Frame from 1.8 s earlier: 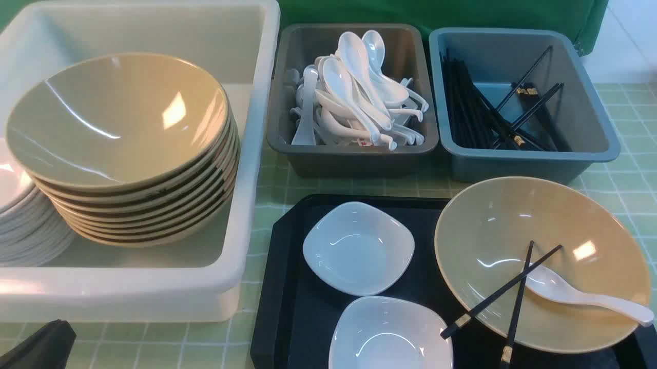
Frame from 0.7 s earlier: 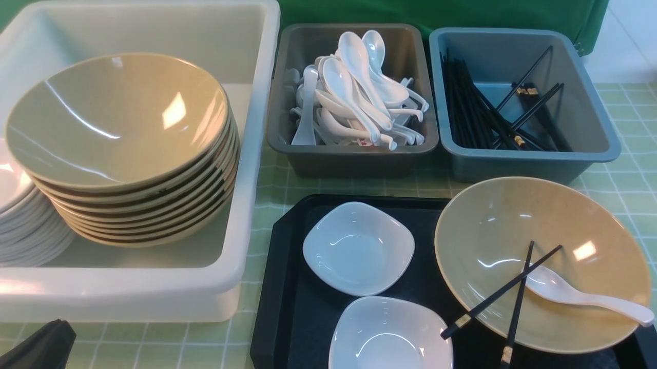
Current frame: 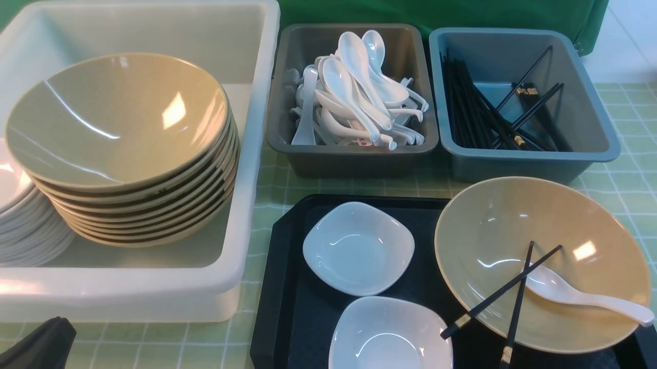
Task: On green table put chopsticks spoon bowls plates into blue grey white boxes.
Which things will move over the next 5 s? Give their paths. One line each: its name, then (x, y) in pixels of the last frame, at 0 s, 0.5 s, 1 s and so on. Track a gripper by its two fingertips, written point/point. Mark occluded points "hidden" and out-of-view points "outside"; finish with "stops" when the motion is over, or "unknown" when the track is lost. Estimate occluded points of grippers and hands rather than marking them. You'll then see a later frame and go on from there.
black chopstick with gold band: (502, 291) (502, 291) (502, 291) (502, 291) (502, 291) (502, 291) (502, 292) (511, 298) (528, 276) (517, 157) (495, 92)
black chopstick with gold band: (517, 306) (517, 306) (517, 306) (517, 306) (517, 306) (517, 306) (515, 306) (514, 305) (530, 287) (519, 166) (497, 100)
robot's left gripper: (72, 327)/(72, 327) (41, 292)/(41, 292) outside (15, 122)/(15, 122) (179, 226)/(179, 226) (192, 255)/(192, 255) (193, 258)/(193, 258) (193, 260)/(193, 260) (193, 260)/(193, 260) (210, 256)/(210, 256) (273, 186)/(273, 186)
robot's right gripper: outside outside outside outside (547, 280)/(573, 273) (500, 273)/(543, 290) (483, 282)/(523, 300) (502, 294)/(509, 296) (511, 262)/(517, 263) (524, 128)/(529, 129) (488, 51)/(492, 52)

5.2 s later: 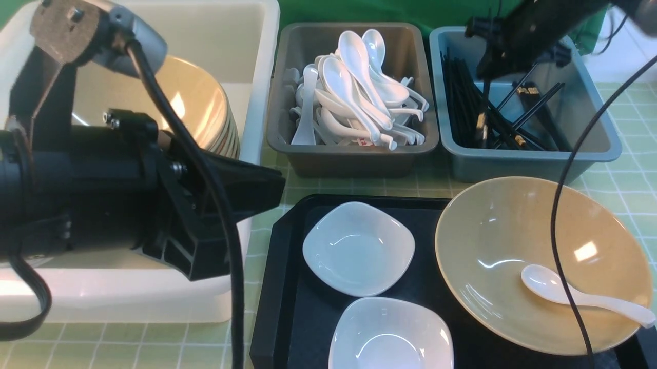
black chopstick with gold band: (485, 87) (457, 97) stops
black chopstick with gold band: (487, 94) (471, 107) stops
white soup spoon: (579, 294) (579, 294) (579, 294) (579, 294) (575, 284) (523, 208) (378, 68) (361, 77) (354, 80) stops
robot's left gripper: (276, 189)/(276, 189) (277, 199)/(277, 199) (244, 253)/(244, 253) (221, 259)/(221, 259) (220, 264)/(220, 264) (220, 266)/(220, 266) (223, 236)/(223, 236) (247, 238)/(247, 238) (309, 273)/(319, 279) (408, 251)/(450, 269) (444, 233)/(477, 245)
robot's right gripper: (482, 73)/(487, 75) (482, 59)/(514, 67) (553, 139)/(588, 119) (590, 297)/(616, 263) (583, 316)/(597, 301) (532, 221)/(542, 215) (369, 85)/(378, 84) (350, 80)/(379, 80) outside (652, 118)/outside outside

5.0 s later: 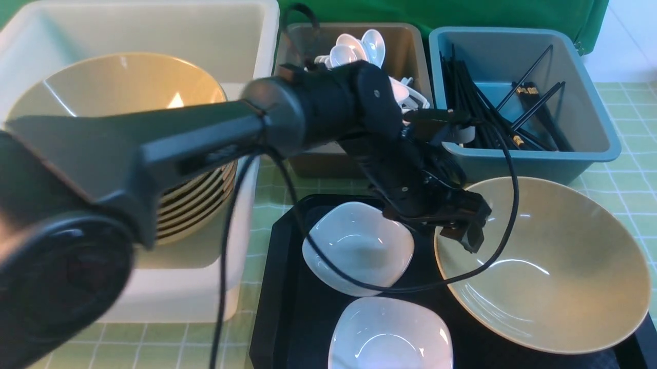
large beige bowl: (542, 264) (483, 240) (298, 153) (113, 67) (103, 97) (109, 110) stops
robot's left gripper: (442, 233)/(477, 245) (458, 228)/(459, 228) (363, 92)/(364, 92) (10, 52)/(11, 51) (16, 128)/(20, 124) outside/(31, 75) (199, 98)/(250, 110) (358, 234)/(392, 252) (337, 163)/(366, 185) (276, 264)/(291, 280) (273, 271)/(288, 288)
robot's right gripper: outside outside (646, 282)/(647, 279) (523, 234)/(524, 230) (508, 268)/(508, 261) (513, 293)/(513, 283) (529, 319)/(528, 307) (585, 273)/(590, 263) (466, 265)/(488, 264) (396, 250)/(412, 259) (397, 249)/(408, 255)

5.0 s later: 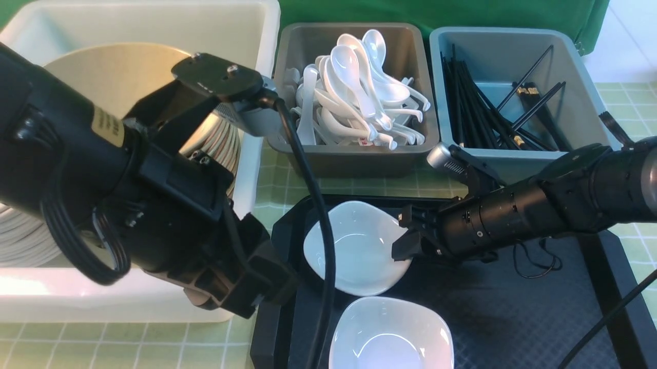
small white dish: (359, 248) (399, 232) (504, 276) (507, 317) (505, 318) (505, 318) (505, 318) (505, 318) (505, 318) (510, 286) (303, 12)
robot's left gripper: (273, 271)/(288, 288) (272, 272)/(287, 288) (286, 242)/(301, 257) (288, 238)/(304, 253) (293, 232)/(310, 245) (381, 214)/(398, 222) (454, 235)/(472, 245) (462, 259)/(483, 269) (477, 287)/(508, 304) (485, 253)/(486, 253) outside
robot's right gripper: (397, 249)/(407, 254) (443, 221)/(445, 222) (552, 302)/(555, 303) (553, 309)/(569, 316) (554, 247)/(577, 249) (623, 340)/(651, 323) outside outside outside outside (581, 223)/(584, 218)

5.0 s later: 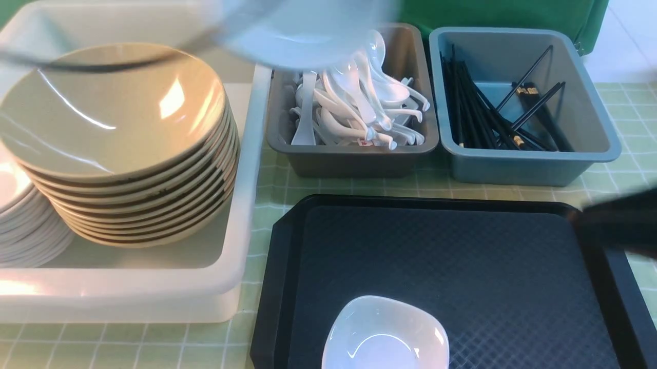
small white dish: (303, 12) hidden hidden (0, 169) (0, 170) (0, 172) (0, 172) (0, 172) hidden hidden (0, 172)
small white dish: (385, 344) (385, 344) (385, 344) (385, 344) (385, 344) (385, 344) (385, 344) (385, 344) (386, 345) (379, 310) (328, 169)
robot's left gripper: outside outside outside outside outside outside (219, 159)/(266, 163) (332, 291)/(373, 306) (336, 305)/(370, 326) (356, 322)/(357, 323) (213, 115)/(214, 114)
robot's right gripper: (581, 223)/(584, 218) (344, 323)/(344, 318) (291, 311)/(291, 306) (292, 286)/(293, 280) (321, 234)/(324, 227) (406, 243)/(409, 235) (549, 344)/(551, 333) (558, 346)/(561, 334) (559, 348)/(561, 333) (548, 328)/(552, 312) (444, 229)/(447, 211)

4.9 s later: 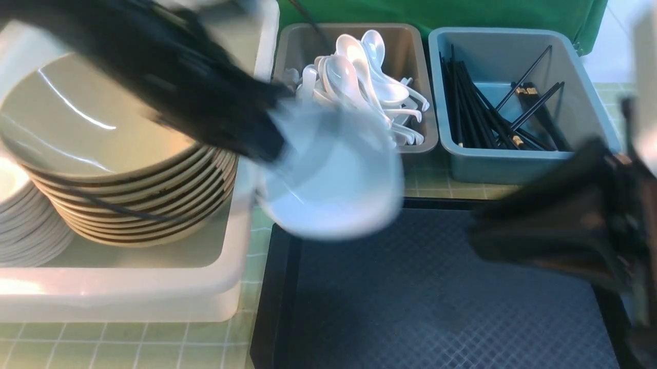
small white dish: (328, 169) hidden hidden hidden (0, 166) stops
robot's left gripper: (287, 163)/(288, 163) outside outside outside outside (144, 164)/(168, 167) (105, 359)/(105, 359) outside (92, 363)/(92, 363) (57, 325)/(57, 325) (67, 333)/(67, 333)
robot's right gripper: (480, 243)/(484, 225) (297, 305)/(300, 282) (295, 298)/(299, 274) (294, 298)/(298, 272) (470, 125)/(480, 114) (633, 137)/(649, 126) outside outside outside stops

